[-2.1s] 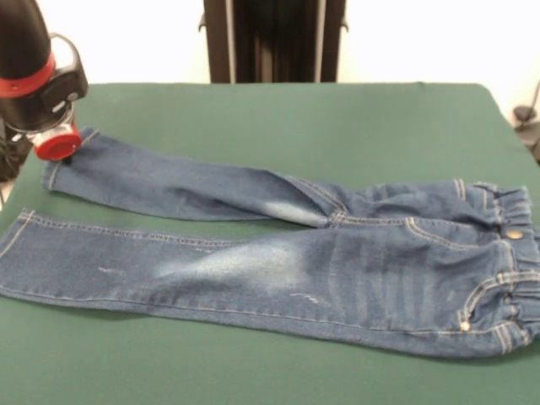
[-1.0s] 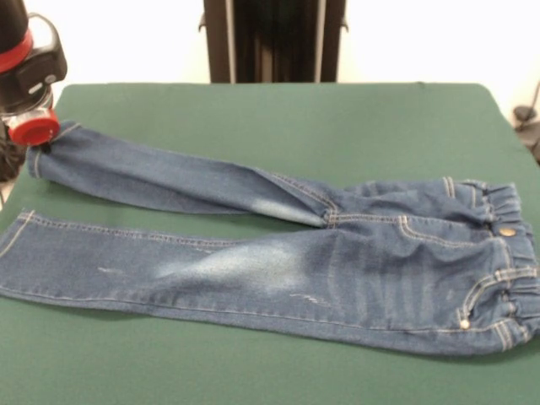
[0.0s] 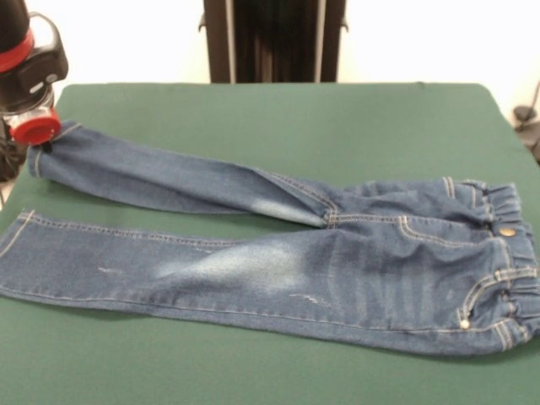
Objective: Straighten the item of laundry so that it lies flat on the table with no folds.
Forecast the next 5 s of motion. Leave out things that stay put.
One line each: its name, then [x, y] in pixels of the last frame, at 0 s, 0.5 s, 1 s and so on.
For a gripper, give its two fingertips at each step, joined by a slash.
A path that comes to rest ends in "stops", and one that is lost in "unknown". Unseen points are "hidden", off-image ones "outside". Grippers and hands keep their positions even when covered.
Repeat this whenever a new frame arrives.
blue denim jeans: [281, 246] [282, 244] [283, 239] [283, 238] [283, 235] [283, 233] [281, 230] [275, 223] stops
red and black robot gripper: [47, 151]/[51, 143] [55, 135]/[58, 127] [62, 95]/[65, 88] [66, 89]/[69, 81] [76, 71]/[78, 63] [87, 61]/[88, 53] [86, 54]/[86, 46] [83, 37]/[82, 29] [92, 22]/[89, 13] [108, 29]/[104, 20] [118, 36]/[113, 27]

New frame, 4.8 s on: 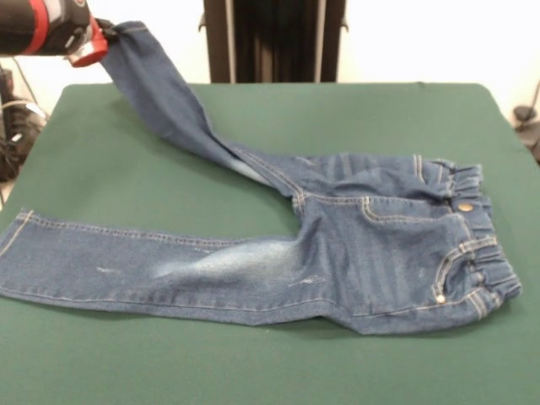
red and black robot gripper: [118, 34]/[113, 25] [119, 38]/[114, 30] [115, 47]/[111, 37] [108, 59]/[104, 49] [105, 68]/[101, 58] [103, 71]/[99, 60] [97, 75]/[94, 64] [92, 87]/[87, 77] [95, 101]/[91, 90] [96, 109]/[91, 99] [94, 110]/[90, 101]

